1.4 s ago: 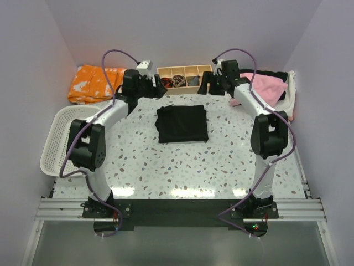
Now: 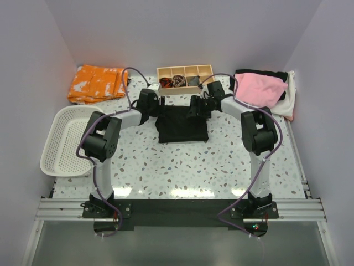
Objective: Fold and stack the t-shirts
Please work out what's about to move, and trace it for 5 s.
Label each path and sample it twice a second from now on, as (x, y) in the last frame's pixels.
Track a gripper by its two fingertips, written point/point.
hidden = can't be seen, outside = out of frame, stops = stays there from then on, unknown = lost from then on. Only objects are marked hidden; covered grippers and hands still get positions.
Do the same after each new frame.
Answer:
folded black t-shirt: (183, 124) (183, 124) (183, 124) (183, 124) (185, 126) (183, 127) (183, 127) (181, 128) (182, 127) (191, 115) (211, 102)
robot's left gripper: (153, 110)/(164, 111) (146, 107)/(158, 108) (157, 127)/(168, 129) (155, 127)/(166, 129) (164, 130)/(167, 131) (161, 131)/(165, 131) (149, 126)/(161, 126) (158, 125)/(166, 124) (165, 127)/(165, 127) (156, 125)/(169, 124) (156, 120)/(169, 119)
robot's right gripper: (186, 118)/(196, 119) (188, 116)/(199, 116) (197, 114)/(209, 115) (198, 119)/(209, 121) (198, 121)/(209, 123) (197, 120)/(207, 122) (197, 119)/(208, 122) (190, 121)/(200, 123) (190, 126)/(191, 126) (200, 116)/(200, 116) (225, 91)/(225, 91)

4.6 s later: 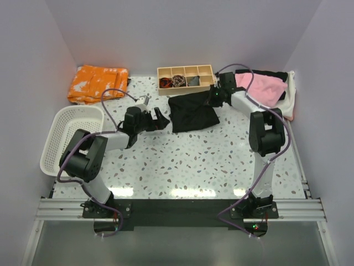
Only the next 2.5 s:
folded black t-shirt: (193, 112) (218, 98) (234, 87) (239, 90) (241, 92) (240, 93)
robot's left gripper: (155, 122)/(169, 121) (157, 119)/(170, 118) (160, 117)/(173, 116) (161, 118)/(174, 117) (156, 116)/(170, 116) (142, 114)/(159, 113)
robot's right gripper: (205, 105)/(206, 105) (230, 90)/(231, 90) (253, 81)/(253, 81) (255, 79)/(269, 86) (254, 89)/(271, 99) (240, 98)/(257, 106)

